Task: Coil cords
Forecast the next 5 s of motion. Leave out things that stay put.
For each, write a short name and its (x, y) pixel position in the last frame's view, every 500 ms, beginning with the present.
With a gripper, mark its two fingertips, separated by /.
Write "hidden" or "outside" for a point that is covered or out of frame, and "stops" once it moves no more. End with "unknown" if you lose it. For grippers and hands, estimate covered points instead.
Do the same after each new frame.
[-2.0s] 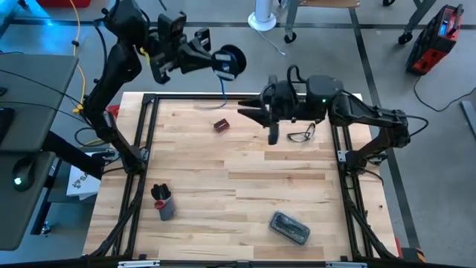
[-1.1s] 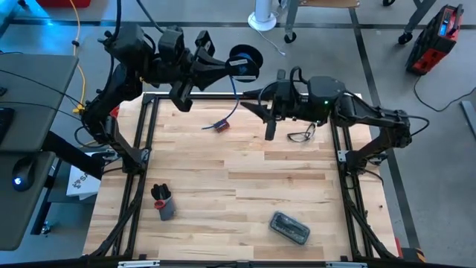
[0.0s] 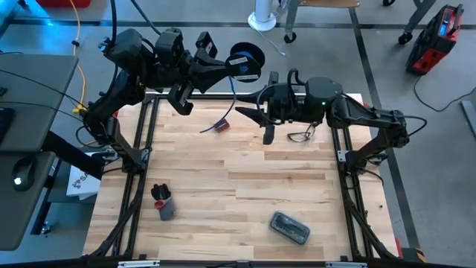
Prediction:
black cord spool: (245, 62) (247, 61) (247, 63) (248, 65) (238, 61) (229, 60) (226, 91) (226, 116) (235, 118) (245, 120) (249, 116)
blue cord: (232, 98) (232, 98) (233, 100) (234, 102) (239, 103) (239, 105) (240, 115) (241, 122) (247, 118) (253, 114) (255, 107)
robot's left gripper: (234, 68)/(234, 68) (236, 67)/(236, 67) (236, 71)/(236, 71) (236, 71)/(236, 71) (228, 67)/(228, 67) (221, 63)/(221, 63) (215, 93)/(215, 93) (218, 116)/(218, 116) (235, 131)/(235, 131) (245, 123)/(245, 123) (239, 110)/(239, 110)
robot's right gripper: (236, 109)/(237, 100) (235, 107)/(237, 98) (234, 107)/(235, 99) (234, 109)/(235, 103) (245, 110)/(245, 110) (251, 115)/(251, 115) (253, 116)/(253, 116) (254, 113)/(254, 113) (253, 109)/(253, 109) (254, 102)/(254, 101) (254, 97)/(256, 86)

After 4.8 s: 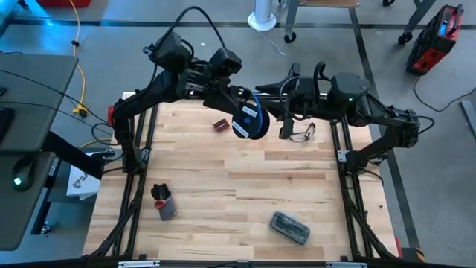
black cord spool: (251, 121) (246, 108) (245, 107) (245, 104) (253, 87) (259, 71) (255, 61) (250, 51) (246, 54) (242, 76) (239, 98)
blue cord: (257, 112) (253, 100) (252, 100) (251, 98) (258, 82) (256, 76) (254, 72) (252, 67) (251, 70) (250, 85) (250, 99)
robot's left gripper: (242, 116)/(242, 116) (235, 102)/(235, 102) (233, 102)/(233, 102) (233, 100)/(233, 100) (240, 84)/(240, 84) (245, 70)/(245, 70) (238, 40)/(238, 40) (229, 32)/(229, 32) (230, 47)/(230, 47) (222, 72)/(222, 72) (232, 95)/(232, 95)
robot's right gripper: (254, 98)/(256, 89) (254, 94)/(257, 84) (256, 88)/(257, 83) (257, 85)/(257, 85) (256, 95)/(256, 95) (239, 105)/(239, 105) (242, 112)/(242, 112) (254, 106)/(254, 106) (259, 106)/(259, 106) (262, 102)/(262, 102) (262, 101)/(262, 101)

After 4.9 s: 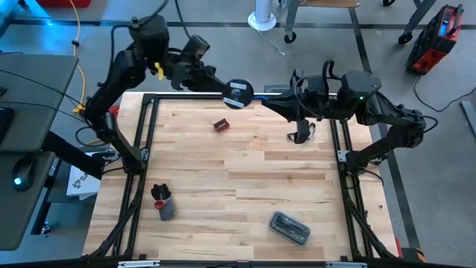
black cord spool: (238, 94) (245, 114) (254, 128) (265, 125) (263, 124) (254, 121) (247, 125) (244, 141) (250, 156) (261, 134) (261, 90)
blue cord: (249, 96) (253, 110) (260, 123) (279, 130) (274, 126) (260, 118) (256, 117) (256, 126) (257, 134) (268, 123) (267, 83)
robot's left gripper: (228, 90)/(228, 90) (237, 112)/(237, 112) (244, 125)/(244, 125) (255, 121)/(255, 121) (256, 120)/(256, 120) (245, 114)/(245, 114) (240, 117)/(240, 117) (239, 131)/(239, 131) (242, 151)/(242, 151) (250, 132)/(250, 132) (251, 91)/(251, 91)
robot's right gripper: (262, 102)/(262, 102) (262, 102)/(262, 102) (262, 105)/(262, 100) (261, 105)/(261, 100) (261, 105)/(261, 100) (263, 106)/(263, 101) (263, 104)/(263, 99) (263, 112)/(262, 107) (261, 111)/(260, 107) (260, 105)/(260, 102) (261, 98)/(260, 94)

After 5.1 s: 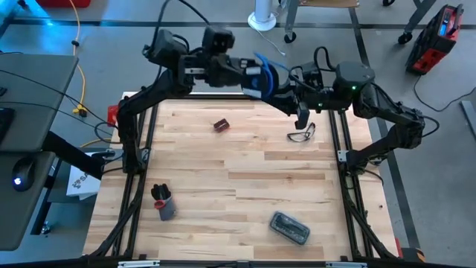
black cord spool: (260, 80) (247, 61) (248, 63) (248, 62) (250, 63) (252, 65) (253, 65) (252, 65) (253, 65) stops
blue cord: (266, 74) (254, 54) (254, 55) (254, 54) (256, 56) (258, 58) stops
robot's left gripper: (248, 82)/(248, 82) (234, 61)/(234, 61) (234, 64)/(234, 64) (235, 63)/(235, 63) (238, 65)/(238, 65) (240, 66)/(240, 66) stops
robot's right gripper: (261, 98)/(260, 94) (270, 83)/(270, 77) (269, 63)/(277, 50) (271, 57)/(280, 44) (273, 54)/(282, 41) (269, 54)/(277, 44) (272, 52)/(275, 46) (274, 50)/(278, 45) stops

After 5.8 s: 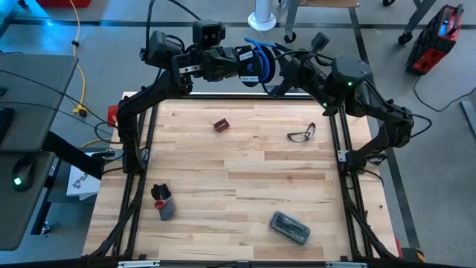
black cord spool: (257, 65) (257, 64) (257, 53) (254, 24) (250, 7) (250, 1) (251, 12) (245, 46) (243, 81) (250, 99) (259, 118)
blue cord: (261, 59) (261, 58) (261, 50) (258, 36) (257, 31) (261, 29) (263, 36) (259, 60) (258, 82) (263, 94) (268, 109)
robot's left gripper: (243, 66)/(243, 66) (243, 66)/(243, 66) (244, 53)/(244, 53) (243, 29)/(243, 29) (236, 4)/(236, 4) outside outside (236, 43)/(236, 43) (233, 85)/(233, 85) (240, 93)/(240, 93) (256, 117)/(256, 117)
robot's right gripper: (273, 47)/(275, 45) (274, 46)/(275, 45) (276, 55)/(276, 55) (273, 75)/(273, 75) (277, 86)/(277, 86) (286, 83)/(286, 83) (288, 84)/(288, 84) (291, 85)/(291, 85) (291, 81)/(291, 81) (290, 81)/(290, 81) (286, 83)/(286, 83)

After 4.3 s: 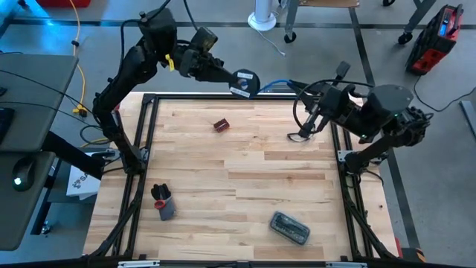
black cord spool: (245, 84) (259, 121) (259, 115) (259, 110) (258, 100) (251, 73) (240, 57) (243, 59) (237, 60) (224, 58) (216, 87)
blue cord: (259, 84) (269, 109) (268, 108) (267, 107) (265, 100) (255, 75) (245, 63) (247, 64) (239, 60) (223, 53) (215, 82)
robot's left gripper: (237, 81)/(237, 81) (251, 114)/(251, 114) (257, 115)/(257, 115) (252, 103)/(252, 103) (248, 95)/(248, 95) (242, 66)/(241, 66) (226, 49)/(226, 49) (233, 51)/(233, 51) (226, 57)/(226, 57) (215, 60)/(214, 60) (205, 87)/(205, 87)
robot's right gripper: (288, 83)/(288, 83) (289, 80)/(289, 80) (280, 90)/(280, 90) (258, 102)/(258, 102) (244, 101)/(244, 101) (240, 104)/(240, 104) (244, 100)/(244, 100) (244, 98)/(244, 98) (245, 97)/(247, 94) (244, 99)/(246, 93) (260, 89)/(263, 83)

